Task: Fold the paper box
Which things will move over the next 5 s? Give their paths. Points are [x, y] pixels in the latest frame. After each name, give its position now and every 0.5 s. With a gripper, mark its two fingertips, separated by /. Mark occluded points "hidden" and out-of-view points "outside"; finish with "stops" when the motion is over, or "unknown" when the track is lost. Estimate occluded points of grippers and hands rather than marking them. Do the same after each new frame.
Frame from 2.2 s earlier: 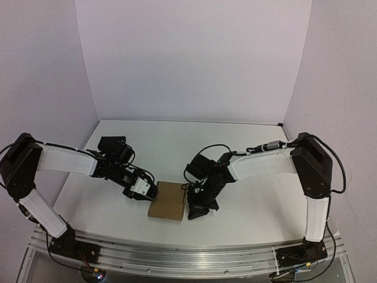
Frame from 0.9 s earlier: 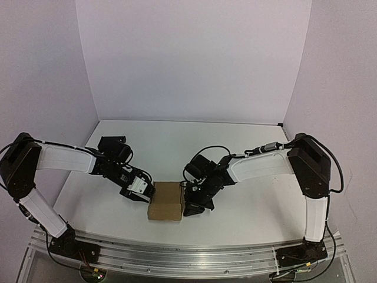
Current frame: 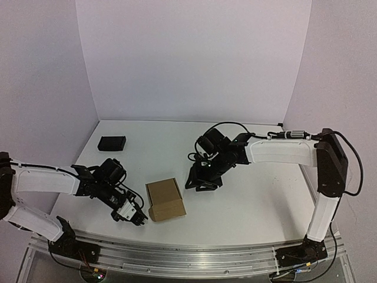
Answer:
robot's left gripper: [147, 218]/[144, 222] [150, 217]/[149, 220] [153, 217]/[151, 220] [155, 217]/[153, 222] [155, 222]/[152, 227] [162, 219]/[159, 225] [163, 215]/[161, 220] [156, 212]/[155, 216] [150, 209]/[149, 212] [150, 209]/[149, 212] [152, 215]/[152, 216]
robot's right gripper: [186, 188]/[196, 190] [176, 191]/[187, 193] [173, 190]/[182, 193] [171, 191]/[180, 194] [171, 190]/[181, 193] [172, 190]/[181, 193] [173, 188]/[182, 191] [175, 191]/[184, 194] stops

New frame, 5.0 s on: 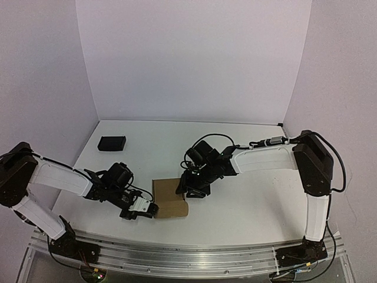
brown cardboard box: [170, 198] [171, 200] [171, 200] [170, 200] [170, 200] [170, 201] [169, 201] [168, 201] [174, 198] [183, 191] [182, 195]
robot's left gripper: [151, 215]/[151, 216] [156, 212]/[155, 213] [157, 216]/[156, 218] [156, 180]/[146, 197] [161, 189]/[146, 207] [162, 193]/[151, 207] [161, 187]/[148, 203] [164, 189]/[151, 204] [167, 185]/[158, 200] [169, 183]/[164, 196] [172, 198]/[170, 206]
robot's right gripper: [177, 193]/[187, 196] [177, 193]/[187, 196] [177, 193]/[188, 197] [183, 186]/[196, 190] [183, 200]/[195, 202] [178, 206]/[188, 208] [186, 182]/[197, 187] [175, 185]/[185, 190] [178, 188]/[188, 196] [182, 185]/[192, 195] [191, 182]/[201, 195]

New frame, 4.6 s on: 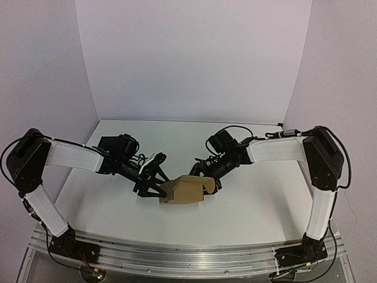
brown cardboard box: [185, 190] [181, 196] [187, 202] stops
robot's left gripper: [170, 183]/[166, 195] [174, 204]/[173, 213] [174, 201]/[172, 213] [174, 196]/[172, 211] [172, 195]/[169, 213] [169, 190]/[165, 209] [162, 189]/[159, 202] [160, 198]/[160, 198] [167, 202]/[167, 202] [169, 202]/[169, 202] [170, 201]/[170, 201]
robot's right gripper: [183, 185]/[193, 195] [191, 181]/[201, 195] [194, 192]/[204, 205] [193, 191]/[204, 203] [192, 188]/[203, 200] [202, 188]/[215, 198] [218, 178]/[218, 178] [209, 183]/[209, 183] [207, 185]/[207, 185] [205, 188]/[205, 188] [205, 190]/[205, 190]

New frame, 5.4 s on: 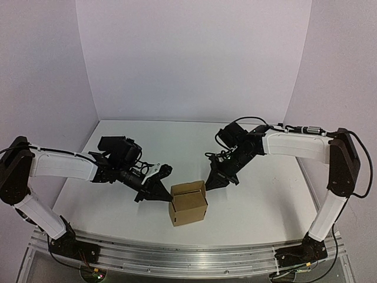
robot's left gripper: [171, 199]/[171, 199] [169, 203]/[169, 203] [167, 205]/[167, 205] [166, 186]/[166, 186] [176, 182]/[176, 182] [179, 184]/[179, 184] [183, 192]/[182, 193] [181, 205]/[181, 206] [184, 195]/[181, 202] [172, 172]/[166, 196] [165, 180]/[170, 201]
robot's right gripper: [205, 189]/[205, 189] [204, 192]/[204, 192] [208, 197]/[208, 197] [211, 179]/[211, 179] [202, 211]/[202, 211] [193, 223]/[193, 223] [192, 216]/[192, 216] [189, 211]/[189, 211] [203, 194]/[215, 189] [186, 168]/[205, 173] [185, 180]/[203, 187]

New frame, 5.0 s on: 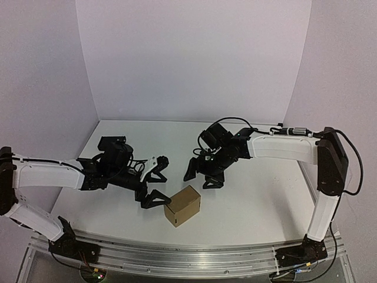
brown cardboard box: [182, 206] [182, 206] [182, 206] [182, 205] [181, 202] [172, 175] [167, 164] stops
robot's left gripper: [165, 180]/[170, 201] [181, 185]/[189, 203] [182, 192]/[192, 211] [183, 191]/[190, 211] [182, 191]/[187, 207] [169, 147]/[172, 162] [168, 159]/[167, 177] [166, 166]/[164, 189] [145, 134]/[152, 149] [145, 159]/[149, 171] [147, 159]/[152, 171]
robot's right gripper: [185, 180]/[203, 187] [203, 173]/[224, 181] [225, 176]/[246, 183] [227, 176]/[248, 183] [227, 175]/[249, 183] [227, 175]/[249, 182] [231, 175]/[253, 183] [231, 177]/[253, 184] [228, 178]/[251, 185] stops

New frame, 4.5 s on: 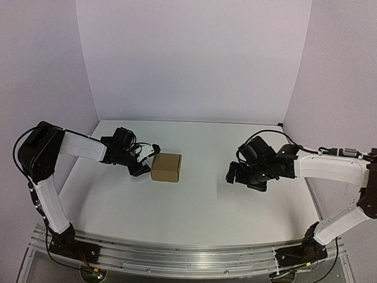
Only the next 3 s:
robot's left gripper: [146, 160]/[150, 171] [147, 159]/[152, 170] [150, 153]/[154, 164] [150, 156]/[154, 167] stops

